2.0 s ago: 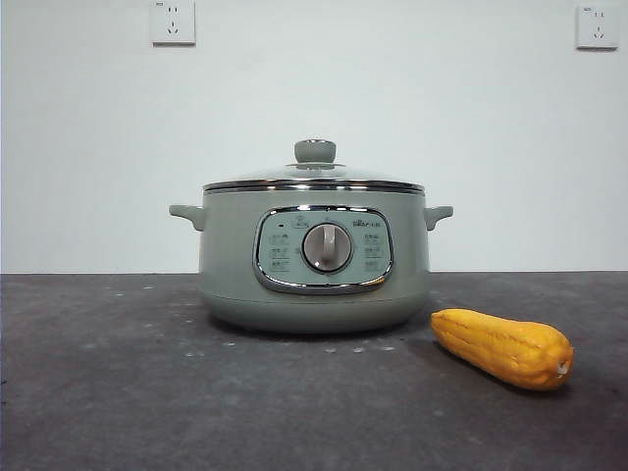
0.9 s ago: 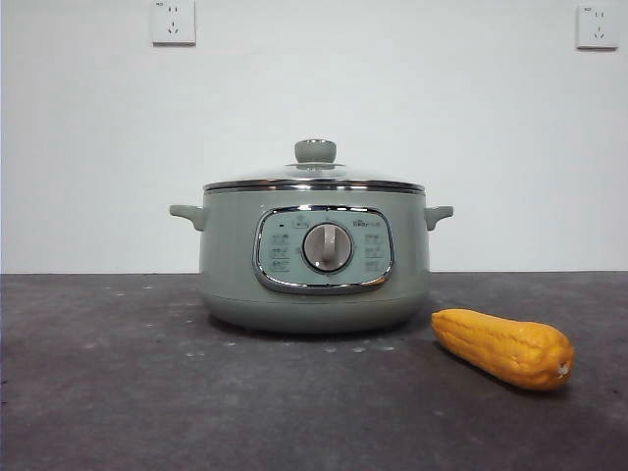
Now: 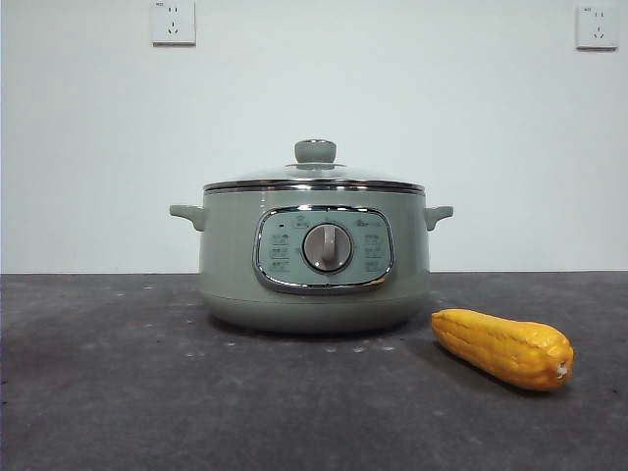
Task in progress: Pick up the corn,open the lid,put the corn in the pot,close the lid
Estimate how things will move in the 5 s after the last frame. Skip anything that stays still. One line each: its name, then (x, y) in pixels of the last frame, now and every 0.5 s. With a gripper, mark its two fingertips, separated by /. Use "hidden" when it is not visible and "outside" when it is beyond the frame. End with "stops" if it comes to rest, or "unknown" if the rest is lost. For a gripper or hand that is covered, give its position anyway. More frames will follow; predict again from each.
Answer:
yellow corn cob: (504, 348) (504, 348) (504, 348) (504, 348) (504, 348) (500, 336) (546, 87) (577, 35) (603, 4) stops
left gripper: outside outside outside outside outside outside outside outside (282, 147)/(340, 133) (293, 162)/(348, 153) (297, 151)/(335, 146)
right gripper: outside outside outside (505, 171)/(595, 211) (469, 350)/(551, 339) (488, 340)/(539, 322) (532, 83)/(595, 75) outside outside outside outside

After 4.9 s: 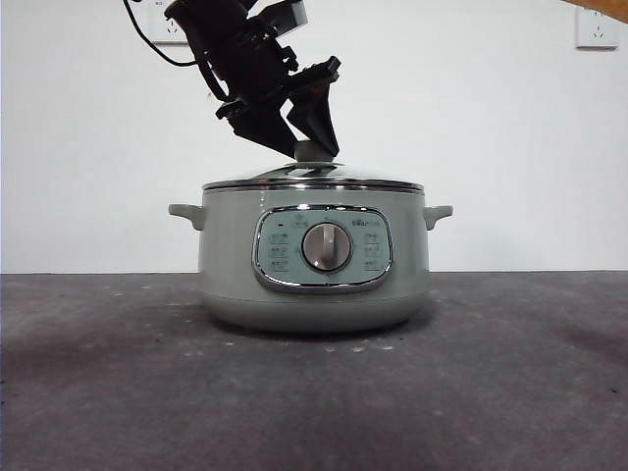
yellow corn cob: (603, 4) (607, 4) (579, 4) (395, 40) (320, 150) hidden hidden hidden hidden hidden hidden
glass pot lid with knob: (314, 173) (304, 137) (250, 49) (164, 3) (93, 0) hidden hidden (103, 0) (137, 6) (232, 72) (299, 129)
left gripper: (299, 160)/(337, 155) (289, 118)/(327, 112) (230, 23)/(271, 15) outside outside outside outside outside outside (237, 62)/(280, 54) (283, 105)/(321, 98)
right gripper: outside outside outside (378, 34)/(423, 42) (308, 147)/(342, 150) (302, 209)/(336, 212) (292, 232)/(343, 240) (310, 99)/(355, 124) outside outside outside

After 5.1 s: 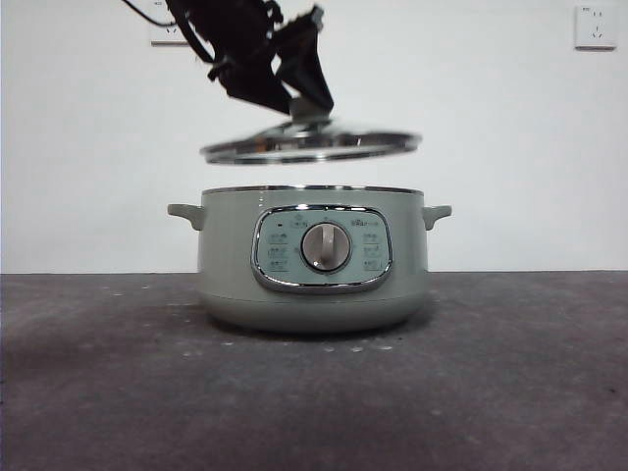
glass pot lid with knob: (311, 139) (311, 163) (313, 171) stops
left gripper: (294, 116)/(332, 110) (296, 144)/(333, 139) (298, 156)/(335, 152) (298, 159)/(336, 155) (296, 161)/(340, 153) (273, 104)/(316, 91) (209, 10)/(245, 0) outside outside outside outside

